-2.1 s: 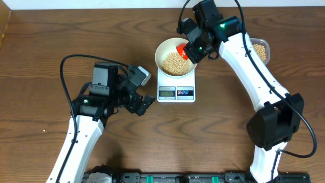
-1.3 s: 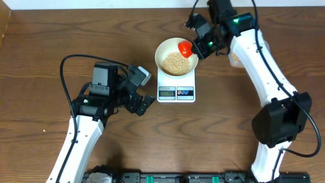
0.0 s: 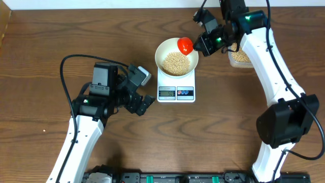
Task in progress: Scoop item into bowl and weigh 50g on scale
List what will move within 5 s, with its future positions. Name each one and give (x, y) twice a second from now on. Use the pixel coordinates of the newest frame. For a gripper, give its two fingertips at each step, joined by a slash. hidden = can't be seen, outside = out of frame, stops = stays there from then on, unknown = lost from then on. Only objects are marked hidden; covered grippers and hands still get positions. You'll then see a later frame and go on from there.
red plastic scoop: (189, 46) (215, 32) (251, 38) (270, 41) (267, 41) hidden (263, 50) (263, 53) (262, 57) (260, 59) (256, 59)
robot's right gripper: (195, 47)/(195, 47) (225, 35)/(225, 35) (272, 41)/(272, 41) (275, 44)/(275, 44) (266, 42)/(266, 42) (266, 39)/(266, 39) (272, 46)/(272, 46) (263, 56)/(263, 56) (261, 52)/(267, 60) (256, 52)/(268, 66) (256, 59)/(271, 75)

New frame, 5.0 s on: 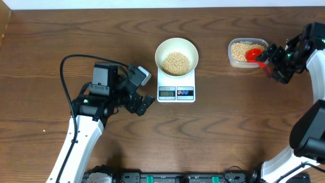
robot's right gripper: (256, 59)/(271, 75) (271, 63)/(291, 79) (283, 56)/(312, 67) (284, 66)/(315, 77) (288, 63)/(322, 71) (275, 86)/(311, 90) (265, 93)/(300, 96) (259, 95)/(291, 97) (247, 98)/(277, 99) (244, 102)/(273, 101) (244, 102)/(273, 101)

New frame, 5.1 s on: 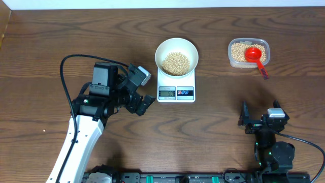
robot's left gripper: (137, 83)/(154, 99) (137, 83)/(154, 99) (137, 83)/(154, 99) (118, 81)/(142, 99) (85, 87)/(116, 94) (80, 98)/(110, 99) (80, 106)/(108, 103) stops

